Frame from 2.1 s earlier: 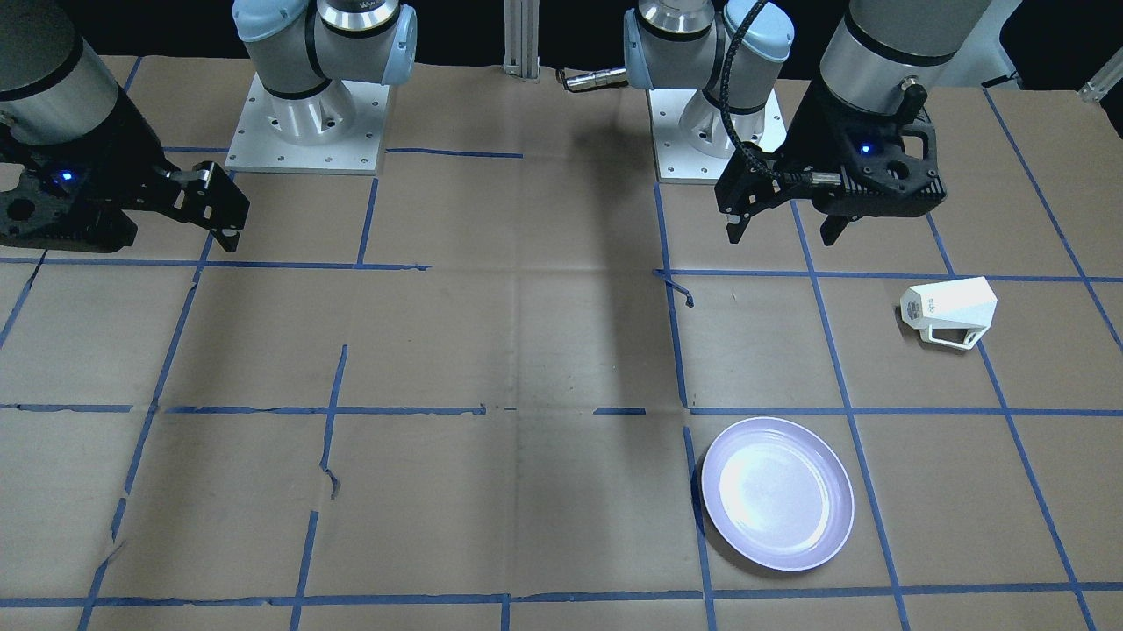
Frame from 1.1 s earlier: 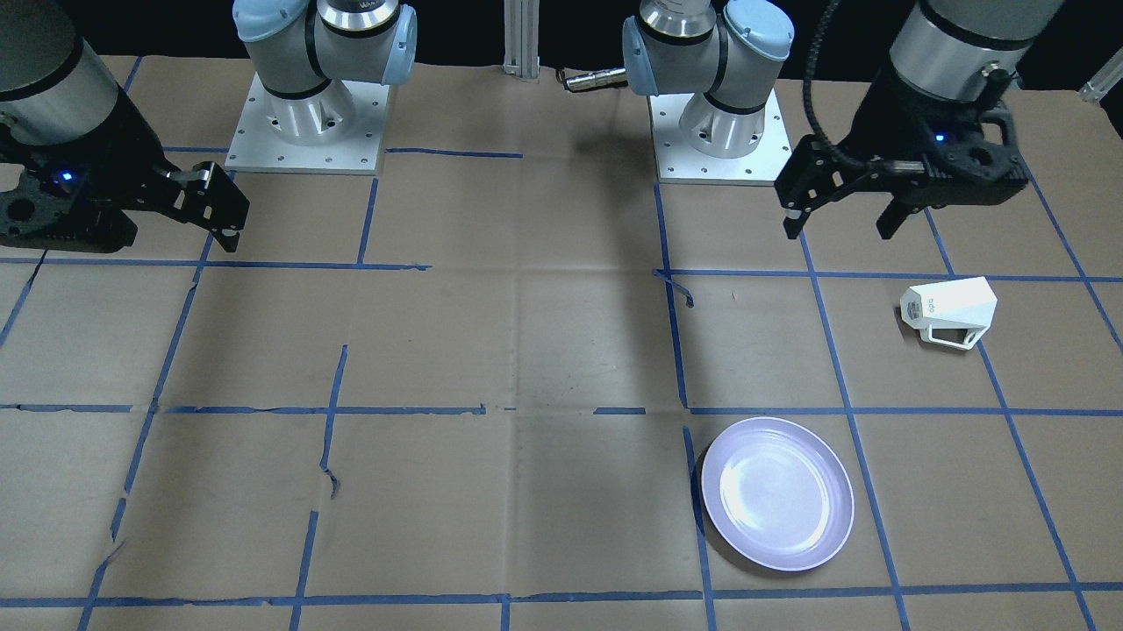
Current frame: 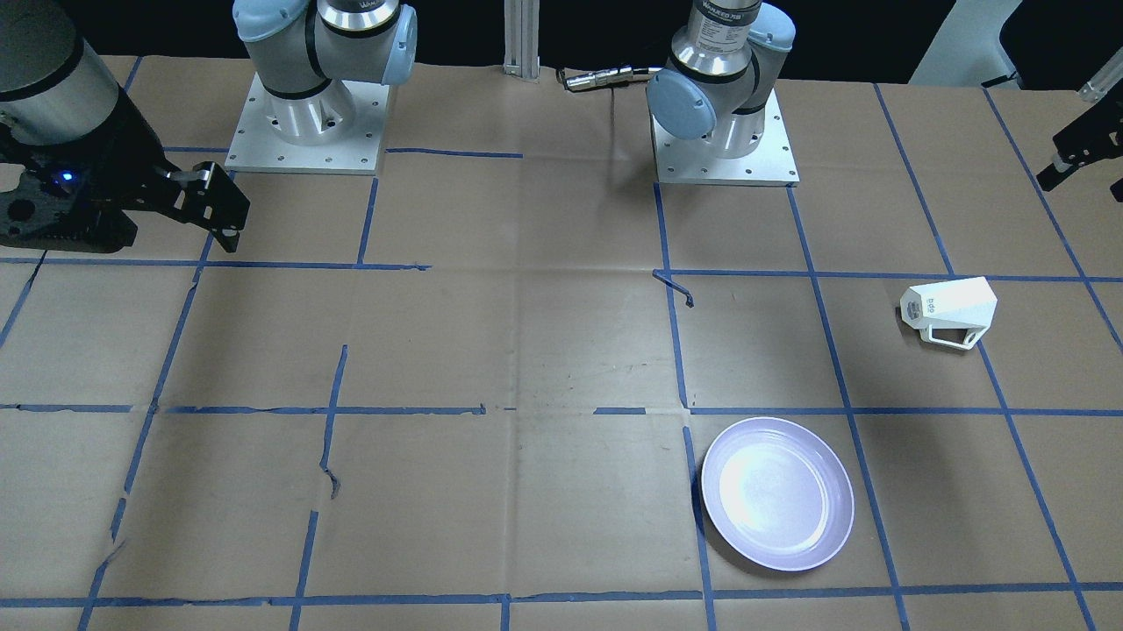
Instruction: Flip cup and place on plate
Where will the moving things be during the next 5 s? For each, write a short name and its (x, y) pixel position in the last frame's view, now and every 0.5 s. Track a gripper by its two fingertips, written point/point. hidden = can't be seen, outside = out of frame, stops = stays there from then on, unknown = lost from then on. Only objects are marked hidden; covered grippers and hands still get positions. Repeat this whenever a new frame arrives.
white faceted cup: (949, 310) (949, 310) (949, 310) (949, 310) (949, 310) (952, 310) (955, 309) (958, 307) (960, 305) (942, 326) (898, 376)
robot's left gripper: (1110, 198)/(1043, 188) (1110, 230)/(1067, 215) (1069, 269)/(1050, 253) (1021, 298)/(1011, 273) (984, 299)/(982, 269) (971, 300)/(970, 271) (966, 292)/(965, 285) (986, 287)/(985, 285) (993, 281)/(992, 279) (950, 299)/(949, 297) (890, 347)/(888, 346)

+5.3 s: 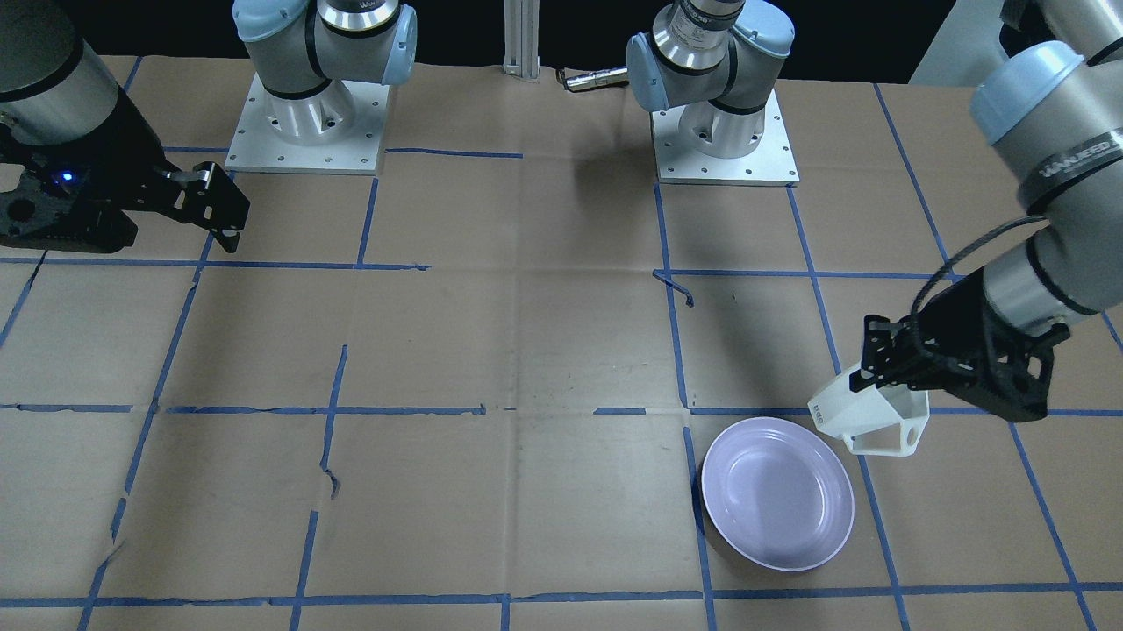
white faceted cup: (869, 410) (835, 446) (800, 471) (783, 481) (783, 475) stops
robot's left gripper: (857, 385)/(854, 383) (805, 442)/(802, 440) (775, 459)/(772, 458) (769, 457)/(760, 452) (801, 452)/(749, 428) (820, 386)/(745, 365) (806, 289)/(724, 276) (792, 255)/(709, 245) (794, 243)/(710, 233) stops

